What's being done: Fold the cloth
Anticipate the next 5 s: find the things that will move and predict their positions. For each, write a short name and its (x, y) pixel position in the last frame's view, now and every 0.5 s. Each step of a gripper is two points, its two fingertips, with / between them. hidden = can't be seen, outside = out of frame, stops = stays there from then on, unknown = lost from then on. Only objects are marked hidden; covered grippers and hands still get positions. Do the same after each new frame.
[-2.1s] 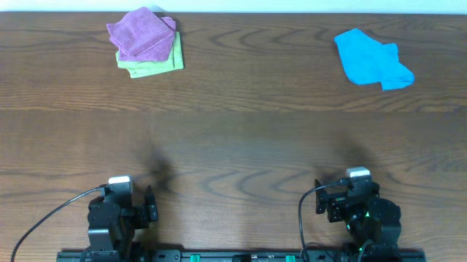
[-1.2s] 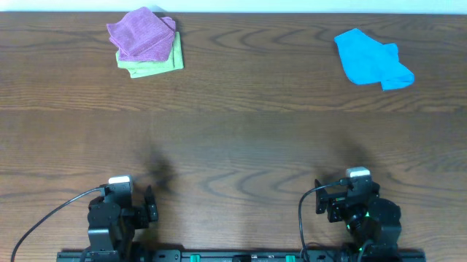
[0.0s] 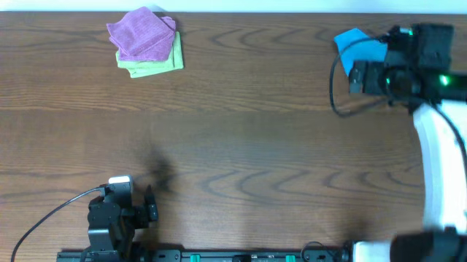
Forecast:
blue cloth: (372, 61) (372, 61) (372, 61) (372, 61) (372, 61) (369, 63) (340, 77) (252, 115) (210, 129) (236, 106) (251, 92)
robot's left gripper: (113, 191)/(150, 188) (113, 191)/(150, 188) (113, 191)/(150, 188) (113, 191)/(150, 188) (113, 191)/(150, 188) (113, 191)/(150, 188) (113, 191)/(150, 188) (113, 191)/(150, 188) (113, 191)/(150, 188) (121, 188)/(157, 188) (136, 176)/(170, 176)
robot's right gripper: (350, 73)/(390, 76) (342, 58)/(376, 62) (335, 63)/(365, 66) (341, 71)/(370, 75) (349, 73)/(364, 75) (359, 70)/(359, 70) (328, 69)/(328, 69) (233, 113)/(233, 113) (236, 85)/(236, 85) (274, 48)/(297, 42) (280, 85)/(301, 85)

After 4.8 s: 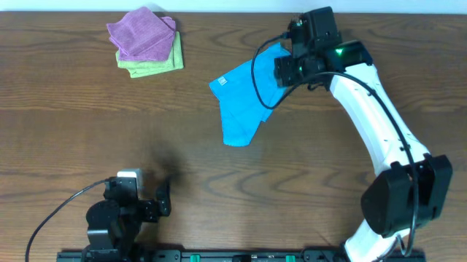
blue cloth: (251, 92) (251, 92) (251, 92) (251, 92) (251, 92) (251, 92) (251, 92) (251, 92) (251, 92) (251, 92) (272, 124)
robot's left gripper: (134, 178)/(168, 180) (139, 159)/(173, 157) (176, 129)/(199, 123) (179, 131)/(200, 122) (180, 133)/(200, 121) (180, 133)/(200, 121) (180, 133)/(200, 121) (180, 133)/(200, 121) (180, 133)/(200, 121) (180, 133)/(200, 121) (180, 133)/(200, 117)
robot's right gripper: (276, 73)/(299, 69) (279, 105)/(296, 108) (272, 106)/(285, 110) (268, 111)/(281, 116) (261, 111)/(270, 114) (267, 114)/(276, 117) (270, 110)/(279, 112) (269, 109)/(278, 111) (267, 108)/(275, 109) (271, 110)/(271, 110) (300, 137)/(300, 137)

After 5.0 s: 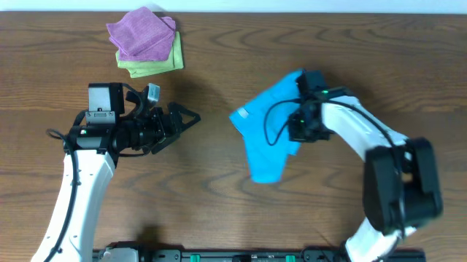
blue cloth: (272, 124) (306, 128) (310, 127) (311, 127) (311, 127) (311, 127) (311, 127) (311, 127) (312, 126) (311, 120) (278, 116)
robot's left gripper: (180, 133)/(200, 117) (187, 137)/(206, 120) (195, 138)/(217, 122) (206, 139)/(229, 126) (245, 147)/(266, 140) (258, 149)/(280, 143) (259, 146)/(283, 140) (265, 142)/(287, 135) (278, 150)/(293, 145) (280, 134)/(281, 134) (226, 99)/(226, 99)
robot's right gripper: (300, 137)/(300, 137) (322, 121)/(322, 121) (350, 108)/(350, 108) (349, 107)/(366, 108) (349, 115)/(364, 118) (347, 119)/(361, 122) (344, 118)/(358, 121) (343, 118)/(357, 121) (342, 118)/(356, 121) (340, 119)/(354, 122) (326, 127)/(340, 130)

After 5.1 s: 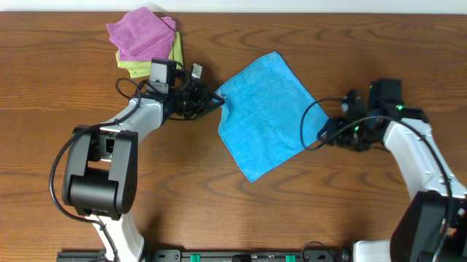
blue cloth: (270, 115) (265, 118) (256, 124) (252, 127) (252, 127) (255, 125) (262, 122) (267, 117) (271, 112) (272, 109) (274, 107)
robot's left gripper: (223, 102)/(223, 102) (214, 122)/(214, 122) (193, 137)/(193, 137) (190, 141)/(191, 141) (190, 141)/(190, 141) (192, 145)/(193, 145) (212, 159)/(213, 159) (224, 126)/(225, 125) (228, 97)/(229, 97) (229, 92)/(230, 92) (229, 92)/(229, 92)
robot's right gripper: (317, 137)/(330, 141) (288, 157)/(302, 159) (274, 171)/(288, 173) (269, 180)/(284, 183) (259, 177)/(271, 181) (280, 175)/(280, 175) (301, 168)/(301, 168) (314, 145)/(314, 145) (319, 124)/(319, 124) (321, 111)/(321, 111) (317, 101)/(317, 101)

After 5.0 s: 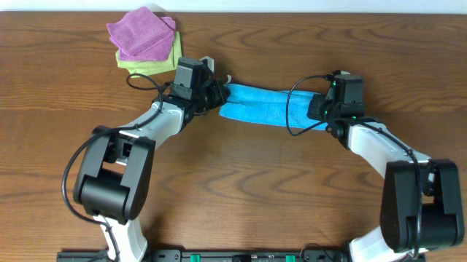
robot's left gripper: (229, 92)/(229, 92) (226, 97)/(230, 96) (209, 101)/(224, 95) (227, 91)/(228, 91) (232, 102)/(233, 102) (232, 106)/(232, 106) (242, 94)/(243, 94) (243, 95)/(244, 95) stops
robot's right gripper: (317, 101)/(317, 101) (316, 103)/(326, 104) (316, 107)/(331, 110) (333, 104)/(352, 115) (316, 126)/(329, 139) (315, 122)/(327, 136) (311, 120)/(322, 134) (312, 120)/(322, 134) (317, 112)/(328, 127) (309, 107)/(311, 111) (313, 98)/(313, 98)

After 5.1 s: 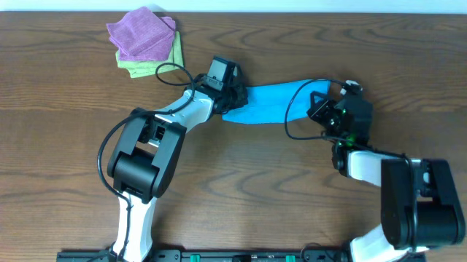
blue cloth: (276, 103) (264, 98) (252, 100) (247, 101) (244, 102) (243, 104) stops
robot's left gripper: (244, 98)/(245, 98) (245, 97)/(246, 97) (238, 96)/(238, 96) (217, 71)/(217, 71) (213, 72)/(213, 72) (205, 70)/(206, 70) (199, 69)/(200, 68) (186, 79)/(198, 73) (182, 92)/(205, 79) (197, 117)/(219, 101) (214, 120)/(236, 106)
robot's right gripper: (313, 94)/(313, 94) (283, 75)/(283, 75) (253, 89)/(253, 89) (245, 93)/(245, 93) (239, 98)/(239, 98) (232, 100)/(235, 100) (213, 109)/(222, 106) (230, 88)/(256, 83) (320, 98)/(350, 98) (328, 155)/(353, 155) (328, 154)/(353, 155)

